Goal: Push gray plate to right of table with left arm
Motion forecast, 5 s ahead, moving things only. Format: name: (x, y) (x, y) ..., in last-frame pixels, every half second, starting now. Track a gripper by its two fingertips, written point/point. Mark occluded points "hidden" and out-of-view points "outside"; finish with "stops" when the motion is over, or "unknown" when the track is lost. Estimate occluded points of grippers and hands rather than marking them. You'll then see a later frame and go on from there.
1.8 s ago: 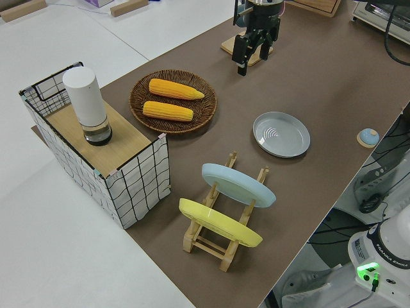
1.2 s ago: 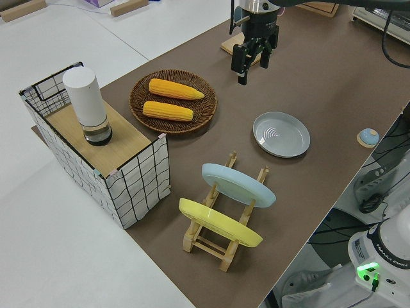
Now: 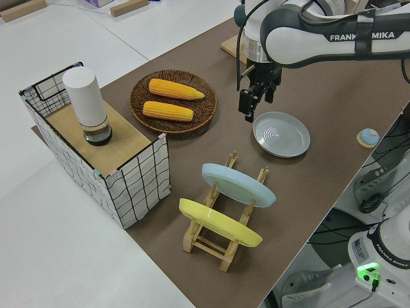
gray plate: (281, 135) (281, 135) (281, 135) (281, 135) (281, 135) (281, 135) (281, 134) (281, 134) (281, 133) (288, 125) (295, 118)
black robot gripper: (249, 121)/(269, 103) (258, 131)/(276, 112) (264, 140)/(280, 121) (264, 147)/(280, 128) (265, 153)/(280, 135) (265, 157)/(280, 138) (265, 154)/(277, 140) (266, 151)/(273, 142) (267, 147)/(270, 144) (278, 140)/(280, 137) (289, 134)/(291, 130)

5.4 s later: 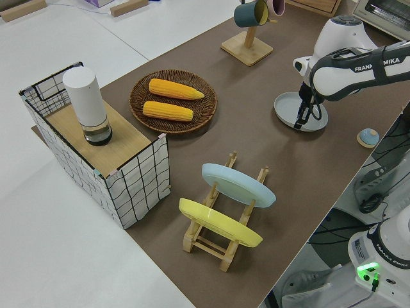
gray plate: (301, 112) (306, 104) (311, 98) (319, 90) (327, 82) (335, 73) (337, 68) (339, 65) stops
black robot gripper: (297, 128)/(299, 125) (303, 122)/(305, 118) (310, 115)/(312, 112) (319, 106)/(321, 103) (329, 98)/(331, 94) (339, 89)/(340, 86) (343, 84)/(344, 80) (345, 82)/(347, 75) (338, 83)/(341, 70) (312, 76)/(315, 64) (285, 70)/(288, 58)

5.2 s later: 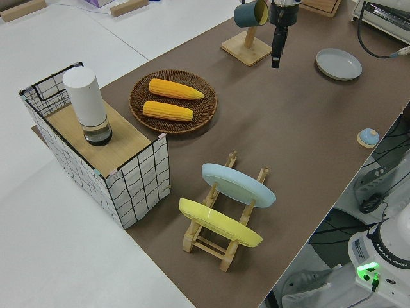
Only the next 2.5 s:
black robot gripper: (275, 67)/(278, 55) (247, 69)/(258, 54) (242, 68)/(258, 52) (241, 69)/(259, 52) (239, 70)/(260, 53) (238, 71)/(261, 55)

